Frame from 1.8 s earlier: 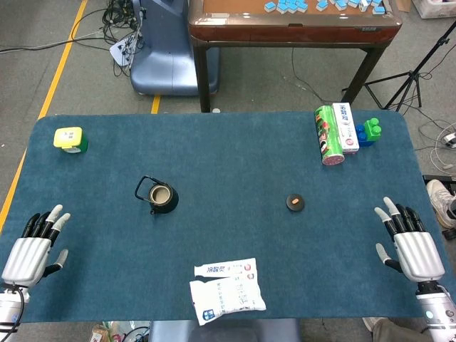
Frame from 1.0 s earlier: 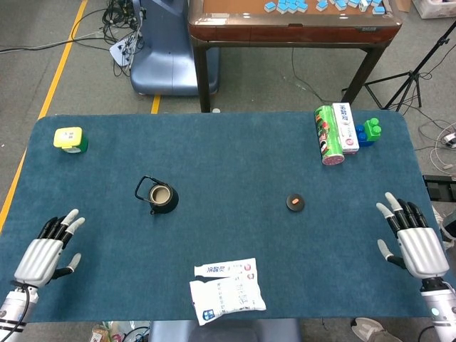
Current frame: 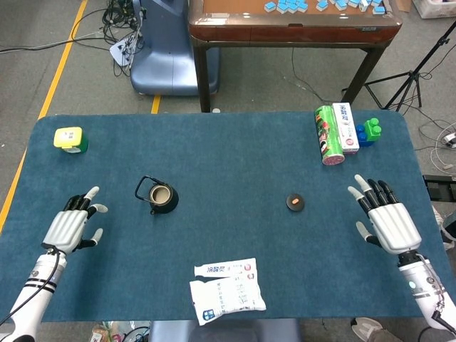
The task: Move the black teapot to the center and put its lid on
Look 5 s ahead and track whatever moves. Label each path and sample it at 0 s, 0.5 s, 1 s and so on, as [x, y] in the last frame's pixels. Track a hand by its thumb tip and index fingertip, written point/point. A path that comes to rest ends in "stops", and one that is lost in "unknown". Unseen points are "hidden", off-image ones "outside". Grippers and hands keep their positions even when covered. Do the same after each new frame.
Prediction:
left robot hand: [100, 230]/[106, 209] [110, 219]/[113, 201] [122, 202]/[120, 190] [129, 199]/[126, 189] [134, 195]/[131, 188] [136, 193]/[134, 190] [139, 196]/[135, 192] [141, 198]/[134, 193] [146, 194]/[137, 191] [152, 194]/[142, 190] [155, 191]/[145, 190]
right robot hand: [358, 223]/[349, 188] [353, 213]/[344, 177] [356, 210]/[346, 174] [357, 207]/[347, 171] [358, 204]/[349, 169] [362, 203]/[354, 167] [365, 203]/[357, 168] [367, 204]/[359, 168] [371, 204]/[363, 168] [374, 204]/[368, 168] [378, 203]/[370, 168]

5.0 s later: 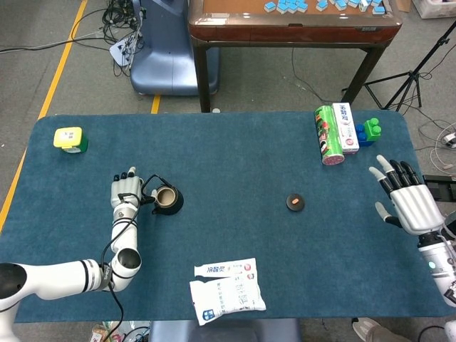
black teapot: [166, 198] [167, 206] [166, 213] [166, 219] [174, 225] [197, 229] [223, 232] [237, 224] [242, 222] [241, 223] [239, 225]
left robot hand: [155, 191]/[145, 190] [149, 199]/[144, 187] [155, 207]/[149, 188] [162, 215]/[155, 190] [174, 222]/[168, 196] [200, 227]/[192, 202] [226, 228]/[220, 199] [243, 222]/[237, 193] [249, 222]/[245, 191] [243, 223]/[240, 198] [233, 229]/[229, 208]
right robot hand: [378, 203]/[370, 168] [378, 207]/[372, 171] [375, 209]/[368, 174] [372, 211]/[365, 177] [372, 212]/[365, 177] [378, 212]/[372, 177] [385, 212]/[381, 176] [393, 209]/[389, 173] [393, 205]/[389, 169] [389, 205]/[386, 169] [385, 204]/[381, 169]

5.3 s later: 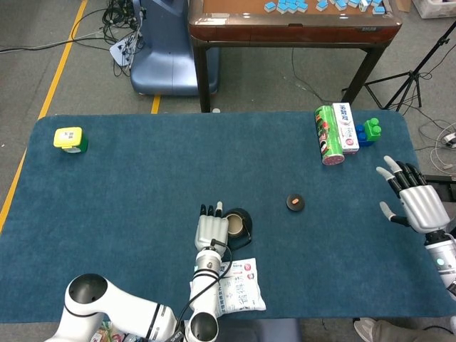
left robot hand: [227, 235]/[223, 215] [225, 239]/[226, 220] [199, 241]/[201, 217] [155, 242]/[158, 215] [119, 235]/[121, 212] [86, 225]/[86, 202] [62, 221]/[61, 198] [54, 222]/[54, 196] [59, 230]/[60, 202] [66, 236]/[68, 209] [65, 235]/[67, 208]
right robot hand: [382, 203]/[378, 168] [382, 207]/[378, 173] [377, 213]/[371, 178] [368, 217]/[361, 183] [359, 218]/[351, 184] [348, 215]/[340, 182] [335, 209]/[326, 177] [328, 207]/[319, 177] [324, 210]/[314, 180] [312, 212]/[301, 185] [305, 213]/[294, 187]

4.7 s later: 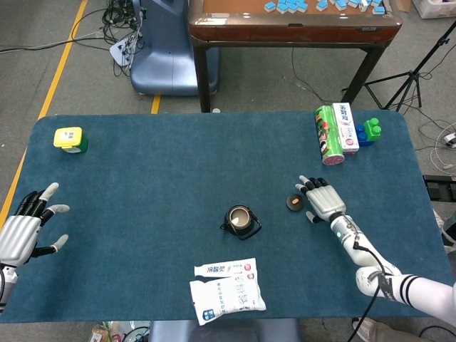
round black lid with orange knob: [295, 202] [295, 202] [295, 202] [295, 203] [296, 202] [292, 200] [277, 200] [259, 203] [246, 209] [243, 213] [244, 212]
left robot hand: [66, 236]/[68, 209] [64, 234]/[65, 207] [61, 233]/[63, 206] [60, 232]/[61, 206] [60, 232]/[61, 206] [61, 232]/[62, 205] [60, 233]/[61, 207] [55, 234]/[55, 208] [49, 237]/[49, 210] stops
right robot hand: [308, 212]/[296, 186] [304, 213]/[292, 187] [300, 213]/[289, 190] [299, 213]/[290, 193] [299, 212]/[290, 192] [296, 210]/[286, 189] [282, 209]/[271, 188] [264, 212]/[253, 191] [252, 219]/[240, 198] [249, 222]/[236, 201] [251, 222]/[237, 201]

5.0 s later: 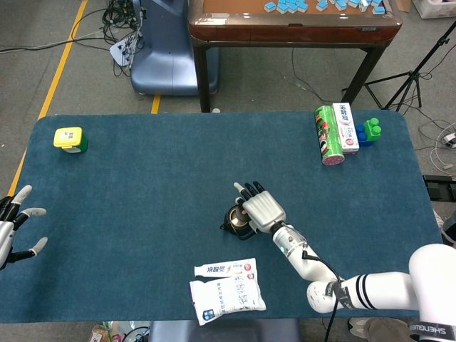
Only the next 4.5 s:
right robot hand: [251, 222]/[237, 201] [251, 224]/[238, 202] [249, 222]/[233, 196] [251, 222]/[235, 195] [261, 229]/[245, 202] [266, 238]/[251, 212] [262, 238]/[247, 212] [264, 237]/[249, 212] [265, 230]/[251, 203] [293, 227]/[279, 197]

